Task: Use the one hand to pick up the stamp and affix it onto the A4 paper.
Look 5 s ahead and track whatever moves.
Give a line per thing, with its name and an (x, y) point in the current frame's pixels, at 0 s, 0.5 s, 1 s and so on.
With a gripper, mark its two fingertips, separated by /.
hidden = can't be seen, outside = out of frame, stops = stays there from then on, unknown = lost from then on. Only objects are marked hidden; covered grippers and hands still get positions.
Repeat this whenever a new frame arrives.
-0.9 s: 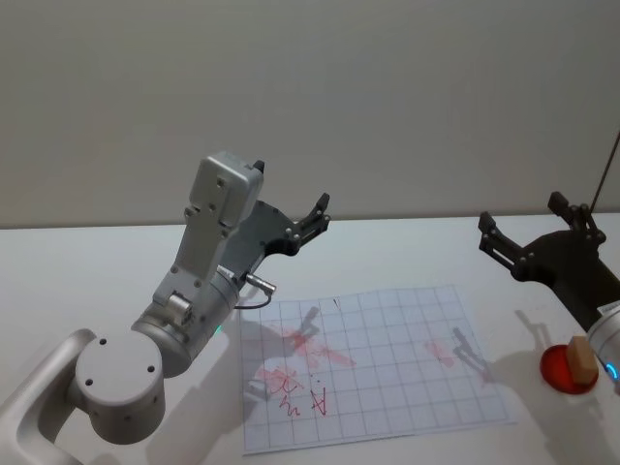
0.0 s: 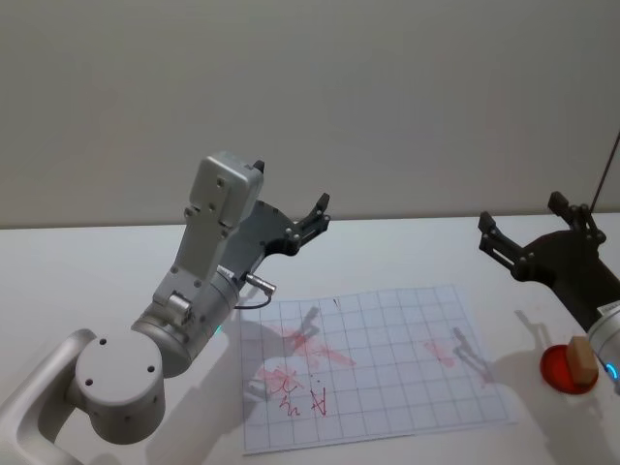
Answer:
wooden block stamp: (582, 359) (582, 359) (582, 359) (582, 359) (582, 359) (582, 359) (582, 359) (582, 359) (577, 354) (566, 341) (545, 328)
robot's right gripper: (484, 222)/(549, 202) (484, 222)/(549, 202) (484, 222)/(550, 202) (529, 254)/(596, 233) (563, 304)/outside (570, 342)/outside (563, 367)/outside (562, 375)/(610, 363) (575, 375)/(594, 370) (576, 374)/(590, 370) (548, 345)/(561, 339)

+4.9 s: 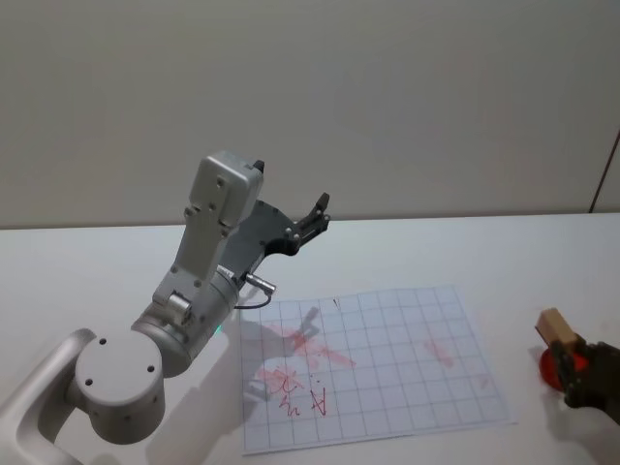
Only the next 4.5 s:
wooden block stamp: (556, 330) (502, 317) (458, 355) (442, 362) (485, 332) (528, 302) (568, 289) (596, 344) (595, 357) (587, 358)
gridded A4 paper: (364, 367) (364, 367) (364, 367) (356, 364) (354, 364) stops
robot's right gripper: (555, 350)/(568, 345) (504, 339)/(516, 331) (461, 372)/(472, 364) (444, 384)/(454, 377) (436, 345)/(446, 338) (496, 282)/(508, 275) (573, 311)/(586, 305) (603, 368)/(615, 362) (596, 382)/(608, 376) (580, 375)/(601, 363)

